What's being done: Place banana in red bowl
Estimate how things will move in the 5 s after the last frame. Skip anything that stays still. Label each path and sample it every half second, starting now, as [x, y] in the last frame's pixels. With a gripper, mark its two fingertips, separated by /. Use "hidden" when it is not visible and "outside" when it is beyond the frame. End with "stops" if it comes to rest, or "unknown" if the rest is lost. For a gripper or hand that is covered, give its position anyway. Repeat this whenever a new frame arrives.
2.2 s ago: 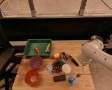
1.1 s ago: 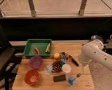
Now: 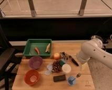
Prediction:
robot's right gripper: [80, 70]/[72, 58] [72, 63]/[64, 52] [61, 56]/[52, 48] [58, 54]/[49, 46] [57, 53]/[48, 45] [50, 49]/[42, 42] [47, 50]/[39, 43] [45, 51]/[39, 44] [47, 52]/[42, 44] [47, 52]/[42, 44] [48, 53]/[43, 45]

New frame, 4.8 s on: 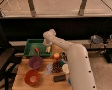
yellow banana: [48, 48] [49, 49] [49, 49] [47, 47] [45, 46] [44, 47] [44, 53] [44, 53] [43, 55] [37, 65] [29, 76]
robot's right gripper: [48, 53]/[43, 45] [49, 53]/[44, 46] [47, 52]/[45, 49] [46, 50]/[46, 50] [43, 48]/[43, 47] [40, 48]/[40, 48] [41, 55]/[41, 55] [41, 56]/[41, 55] [40, 57]/[40, 57] [35, 67]/[34, 67] [27, 79]/[24, 78]

